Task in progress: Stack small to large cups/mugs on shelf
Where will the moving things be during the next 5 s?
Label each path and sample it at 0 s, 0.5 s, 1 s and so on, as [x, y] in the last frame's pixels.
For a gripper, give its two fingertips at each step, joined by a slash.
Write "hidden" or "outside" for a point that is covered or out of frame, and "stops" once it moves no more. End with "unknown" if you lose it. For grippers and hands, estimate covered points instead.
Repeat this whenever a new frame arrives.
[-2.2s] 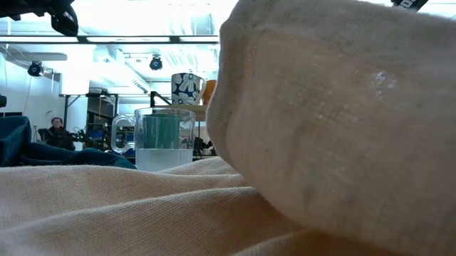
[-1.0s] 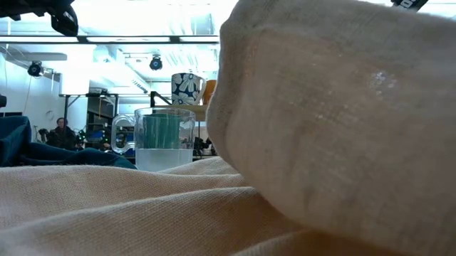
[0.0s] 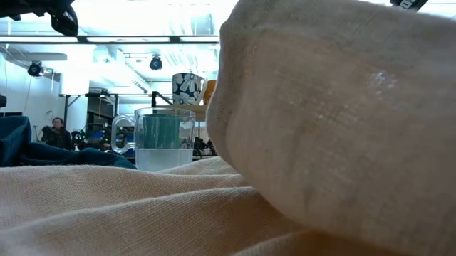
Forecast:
left gripper: outside outside outside outside outside outside outside outside [110, 78]/[110, 82] [114, 99]/[114, 103] [116, 98]/[114, 101]

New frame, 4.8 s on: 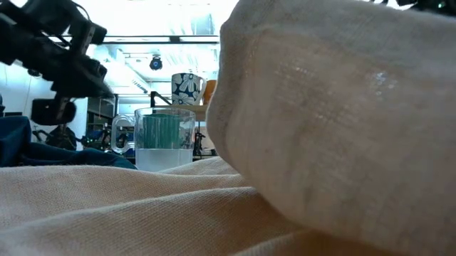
left gripper: [113, 95]/[112, 98] [120, 103]/[118, 106] [127, 85]/[125, 88] [134, 67]/[132, 70] [138, 54]/[136, 58] [131, 66]/[129, 69] [124, 77]/[122, 81] [117, 84]/[115, 88] [110, 73]/[109, 77] [107, 69]/[105, 73] [111, 87]/[110, 91]

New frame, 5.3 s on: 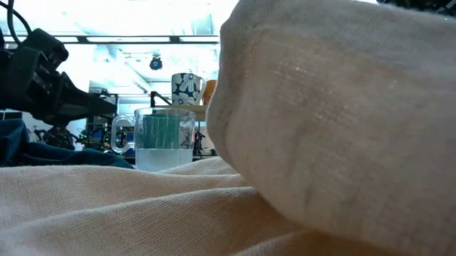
left gripper: [116, 107]/[115, 111] [120, 110]/[118, 114] [124, 110]/[122, 113] [127, 110]/[125, 114] [129, 109]/[128, 113] [130, 109]/[129, 113] [133, 106]/[131, 110] [135, 106]/[133, 111] [136, 107]/[134, 111] [137, 106]/[135, 110] [140, 102]/[132, 114]

